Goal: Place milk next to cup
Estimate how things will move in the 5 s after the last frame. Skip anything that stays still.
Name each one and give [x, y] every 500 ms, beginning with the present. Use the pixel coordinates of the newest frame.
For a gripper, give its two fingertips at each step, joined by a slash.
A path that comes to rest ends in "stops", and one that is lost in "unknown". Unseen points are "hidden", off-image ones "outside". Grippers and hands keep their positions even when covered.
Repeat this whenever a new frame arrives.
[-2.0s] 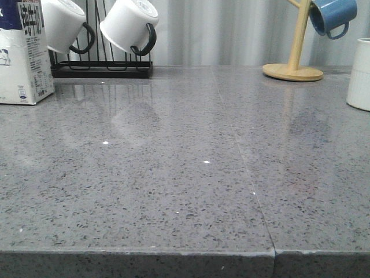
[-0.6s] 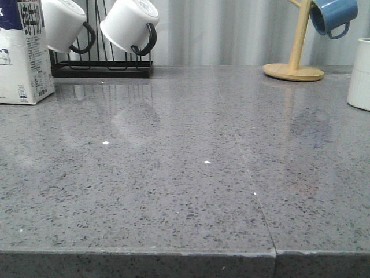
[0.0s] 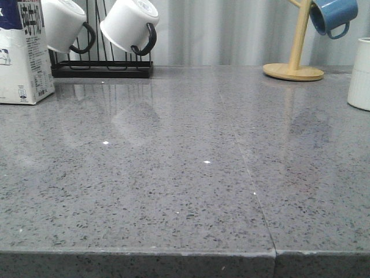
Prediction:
white HOME mug: [364, 75] [364, 75] [364, 75] [365, 74] [335, 57] [273, 43] [234, 66] [217, 76] stops
robot's right gripper: outside outside outside outside outside [269, 37]/[272, 36] [239, 77]/[242, 77] [234, 81]/[247, 79] [263, 49]/[278, 47] [359, 41]/[359, 41] outside

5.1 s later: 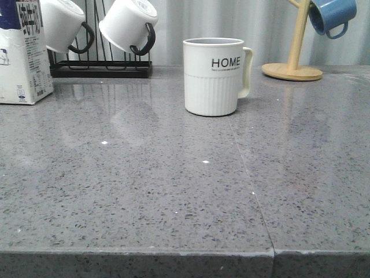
blue and white milk carton: [21, 49] [21, 49] [21, 49] [21, 49] [32, 48] [86, 41] [141, 34] [149, 49] stops
robot's left gripper: outside outside outside outside outside/[20, 18] outside outside [130, 11]/[162, 6] [121, 9]/[162, 2] outside outside

